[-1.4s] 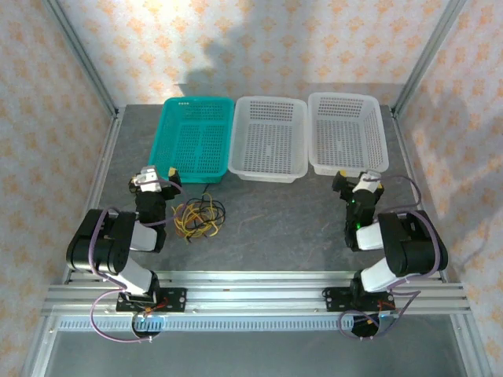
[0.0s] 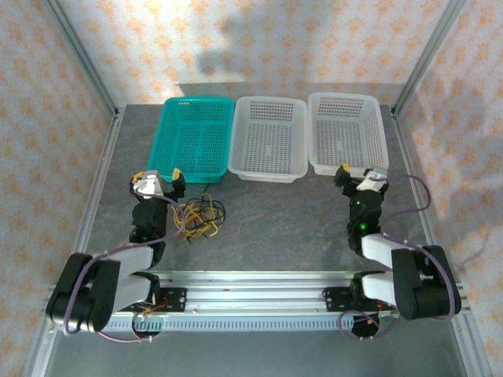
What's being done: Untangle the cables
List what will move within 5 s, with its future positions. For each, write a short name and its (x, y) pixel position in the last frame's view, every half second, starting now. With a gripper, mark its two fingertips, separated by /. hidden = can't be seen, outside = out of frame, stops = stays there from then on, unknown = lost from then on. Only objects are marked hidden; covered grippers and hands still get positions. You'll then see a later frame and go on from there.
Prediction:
yellow cable: (200, 218) (200, 218) (200, 218) (200, 218) (216, 221) (264, 227) (279, 227) stops
black cable: (205, 209) (205, 209) (205, 209) (205, 209) (219, 211) (265, 216) (283, 216) stops
yellow cable: (196, 219) (197, 219) (197, 219) (197, 219) (212, 222) (256, 226) (273, 224) stops
black cable: (203, 218) (203, 218) (203, 218) (203, 218) (216, 223) (261, 230) (279, 229) stops
orange cable: (189, 223) (189, 223) (189, 223) (189, 223) (204, 226) (246, 227) (268, 225) stops
robot's left gripper: (145, 172)/(175, 169) (133, 167)/(159, 153) (151, 192)/(175, 176) (167, 216)/(190, 202) (189, 224)/(209, 211) (243, 222)/(263, 214) (251, 208)/(273, 202) (242, 205)/(267, 204) (243, 207)/(268, 207) (247, 207)/(272, 208) (259, 206)/(284, 210)
robot's right gripper: (348, 165)/(375, 174) (356, 152)/(379, 169) (317, 165)/(340, 177) (283, 175)/(307, 181) (285, 173)/(310, 179) (303, 177)/(328, 188) (308, 196)/(329, 204) (285, 231)/(303, 234) (291, 233)/(302, 235) (295, 229)/(295, 229) (296, 222)/(296, 222)

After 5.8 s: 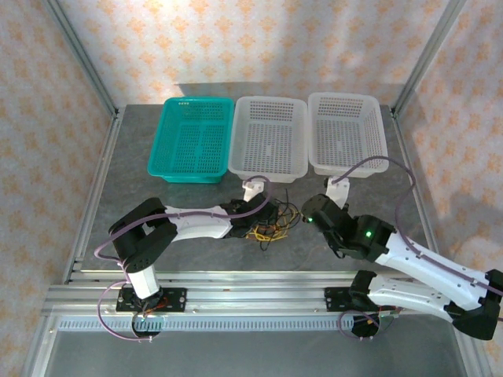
yellow cable: (281, 225) (281, 223) (281, 222) (281, 221) (281, 221) (283, 219) (284, 218) (290, 211) (297, 201) (309, 192) (344, 189)
black cable: (281, 213) (279, 213) (278, 214) (276, 214) (275, 211) (275, 210) (274, 210) (268, 208) (261, 205) (255, 203) (254, 203)
yellow cable: (269, 227) (269, 228) (269, 229) (270, 230) (270, 230) (270, 232) (270, 232) (263, 229) (255, 225) (249, 222) (247, 222)
black cable: (274, 226) (273, 227) (271, 227) (270, 227) (270, 226) (270, 227) (269, 228) (263, 225) (255, 221) (249, 217) (248, 216)
orange cable: (263, 229) (264, 232) (264, 235) (264, 237) (265, 237) (265, 238) (265, 237) (259, 235) (251, 231) (244, 228) (242, 228)
robot's left gripper: (244, 205)/(271, 208) (234, 212)/(261, 214) (227, 213)/(254, 214) (224, 187)/(253, 184) (241, 192)/(269, 198) (260, 212)/(285, 225) (266, 213)/(292, 227) (265, 208)/(291, 221) (241, 211)/(267, 220) (235, 214)/(261, 219) (235, 214)/(261, 219)
robot's right gripper: (318, 198)/(318, 198) (338, 183)/(338, 183) (346, 172)/(346, 172) (322, 169)/(322, 169) (323, 167)/(323, 167) (330, 165)/(330, 165) (330, 166)/(330, 166) (331, 166)/(331, 166) (348, 160)/(348, 160) (369, 151)/(369, 151) (391, 145)/(391, 145)

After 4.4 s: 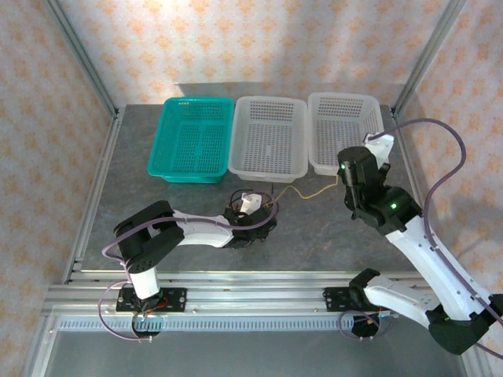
yellow cable: (303, 193) (337, 190) (371, 186) (365, 168) (342, 148) (326, 132) (340, 118) (350, 127) (343, 134) (339, 136) (339, 136)
robot's left gripper: (235, 213)/(261, 219) (235, 214)/(261, 219) (233, 215)/(260, 218) (229, 212)/(257, 214) (239, 193)/(267, 196) (234, 182)/(261, 183) (236, 189)/(261, 191) (233, 192)/(259, 194) (234, 192)/(259, 194) (232, 189)/(257, 191) (233, 188)/(256, 189)
robot's right gripper: (365, 153)/(365, 153) (383, 147)/(383, 147) (416, 142)/(416, 142) (421, 137)/(421, 137) (386, 123)/(386, 123) (371, 101)/(371, 101) (374, 91)/(374, 91) (363, 107)/(363, 107) (344, 137)/(344, 137) (341, 123)/(365, 132) (315, 138)/(340, 140)

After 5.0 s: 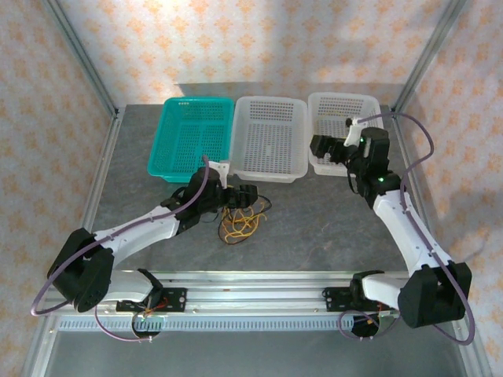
black cable: (247, 199) (245, 196) (244, 193) (242, 191) (248, 182) (259, 172) (267, 153) (275, 132) (270, 130) (273, 134) (276, 137)
robot's left gripper: (233, 188)/(256, 190) (229, 182)/(250, 183) (227, 181)/(248, 181) (227, 179)/(249, 180) (227, 183)/(250, 187) (228, 192)/(253, 198) (219, 198)/(245, 201) (214, 156)/(243, 151) (212, 150)/(238, 141) (218, 144)/(243, 134) (235, 130)/(261, 118)
robot's right gripper: (316, 137)/(341, 139) (270, 193)/(284, 179) (252, 205)/(262, 192) (253, 195)/(254, 193) (259, 183)/(259, 183) (269, 167)/(269, 167) (283, 154)/(283, 154) (284, 124)/(284, 124) (276, 111)/(276, 111) (263, 125)/(272, 128) (277, 130)/(293, 134)

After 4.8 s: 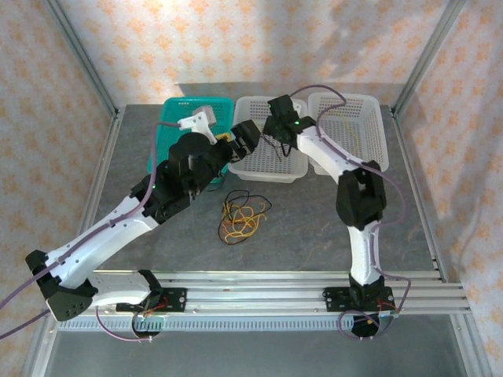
yellow cable: (242, 222) (242, 222) (242, 222) (240, 222) (239, 220) (245, 215) (249, 213) (253, 213) (256, 213) stops
orange cable: (236, 225) (236, 225) (236, 225) (236, 225) (235, 223) (240, 219) (243, 219) (245, 219) (248, 220) (249, 222) (251, 225)
robot's left gripper: (228, 135)/(253, 123) (243, 119)/(270, 106) (256, 108)/(283, 95) (256, 107)/(282, 94) (256, 107)/(282, 93) (221, 153)/(249, 146) (211, 200)/(237, 199) (220, 203)/(245, 201) (225, 205)/(251, 201) (230, 209)/(255, 205) (225, 212)/(251, 207)
robot's right gripper: (270, 127)/(285, 132) (271, 175)/(286, 178) (259, 219)/(270, 223) (253, 219)/(261, 223) (256, 222)/(256, 222) (257, 212)/(257, 212) (266, 207)/(266, 207) (266, 207)/(266, 207) (264, 208)/(264, 208) (264, 208)/(264, 208) (268, 206)/(268, 206)

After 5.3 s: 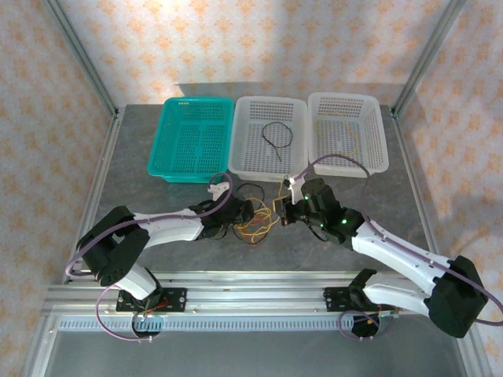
yellow cable: (260, 213) (267, 206) (274, 199) (281, 192) (275, 194) stops
robot's left gripper: (221, 213)/(247, 207) (218, 215)/(244, 210) (218, 215)/(244, 210) (215, 214)/(241, 209) (223, 194)/(249, 195) (248, 202)/(266, 209) (255, 204)/(269, 210) (261, 200)/(267, 202) (253, 194)/(254, 194) (244, 195)/(244, 195) (238, 197)/(238, 197)
robot's right gripper: (275, 202)/(275, 202) (288, 189)/(288, 189) (303, 177)/(303, 177) (303, 177)/(303, 177) (291, 181)/(291, 181) (288, 182)/(288, 182) (288, 182)/(288, 182) (287, 182)/(287, 182) (300, 177)/(300, 177) (323, 167)/(323, 167) (335, 167)/(335, 167)

